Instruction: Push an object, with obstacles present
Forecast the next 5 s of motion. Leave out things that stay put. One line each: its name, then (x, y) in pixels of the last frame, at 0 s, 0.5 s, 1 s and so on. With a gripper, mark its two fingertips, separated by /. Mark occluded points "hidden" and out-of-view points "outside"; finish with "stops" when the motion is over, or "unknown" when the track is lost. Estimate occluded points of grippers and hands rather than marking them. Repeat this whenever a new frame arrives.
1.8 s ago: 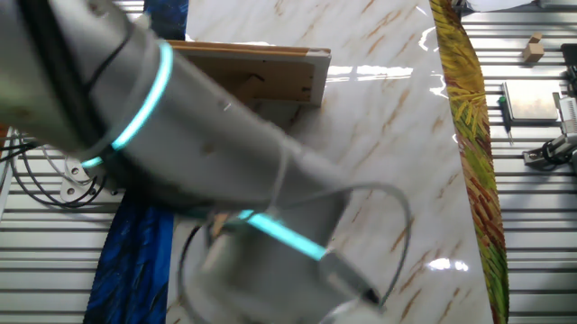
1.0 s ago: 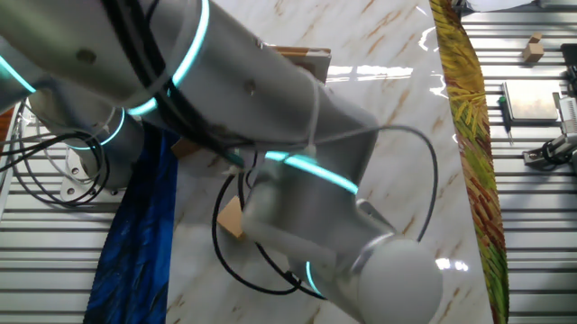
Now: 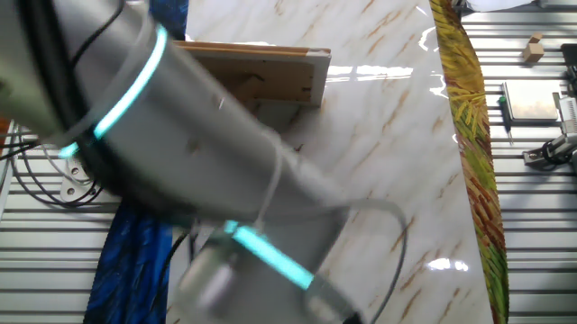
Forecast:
robot gripper: (266, 306)/(277, 293) (282, 295)/(293, 282) (294, 243)/(305, 229) (310, 197)/(321, 183) (309, 191)/(320, 177) (310, 192)/(321, 178) (310, 193)/(321, 179) (306, 214)/(316, 201) (314, 216)/(325, 202) (316, 215)/(326, 202) (313, 202)/(324, 189)

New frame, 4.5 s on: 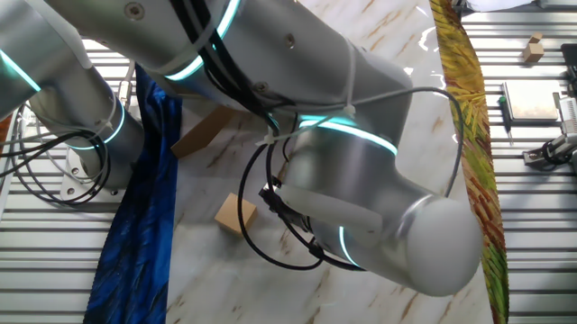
wooden picture frame: (240, 74) (240, 71) (240, 67) (240, 64) (240, 61) (240, 58) (240, 55) (240, 51) (240, 48) (240, 45) (240, 42)
robot gripper: (316, 215)/(326, 202) (313, 202)/(324, 189) (310, 189)/(321, 177) (307, 177)/(318, 164) (304, 164)/(315, 152) (301, 151)/(312, 139) (298, 138)/(310, 127) (295, 125)/(307, 114) (292, 113)/(304, 102) (289, 100)/(301, 89) (286, 87)/(299, 77)

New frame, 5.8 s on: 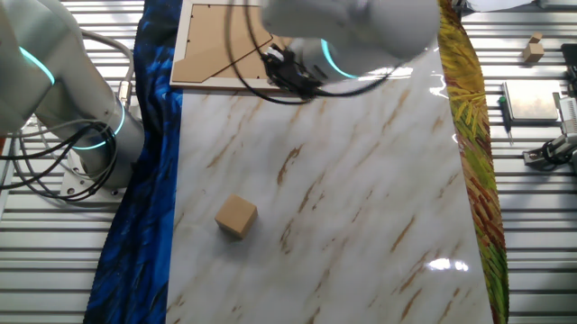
robot gripper: (303, 76)/(316, 67) (302, 72)/(315, 62) (300, 71)/(313, 61) (300, 71)/(313, 61) (300, 70)/(312, 60) (299, 69)/(312, 59) (298, 69)/(311, 59) (297, 68)/(310, 58) (296, 67)/(309, 58) (295, 76)/(308, 66) (295, 86)/(307, 76)

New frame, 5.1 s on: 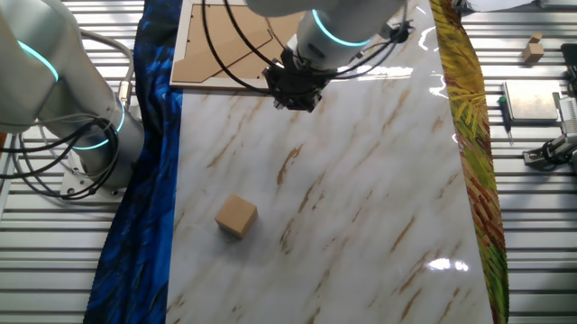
robot gripper: (295, 87)/(307, 77) (295, 90)/(307, 80) (295, 90)/(307, 80) (295, 90)/(307, 80) (295, 90)/(307, 80) (295, 90)/(307, 80) (295, 89)/(307, 79) (295, 89)/(307, 80) (295, 90)/(307, 80) (294, 89)/(307, 81) (296, 100)/(310, 92)

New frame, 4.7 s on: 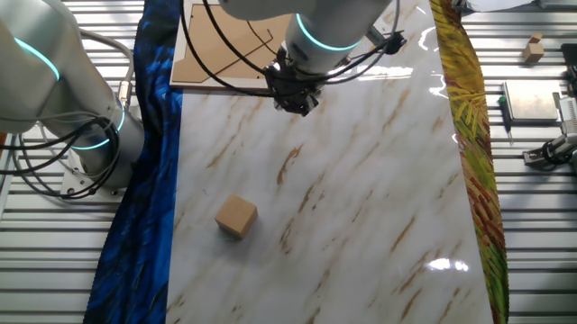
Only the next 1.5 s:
robot gripper: (294, 89)/(307, 81) (298, 108)/(311, 100) (296, 132)/(310, 124) (296, 147)/(309, 139)

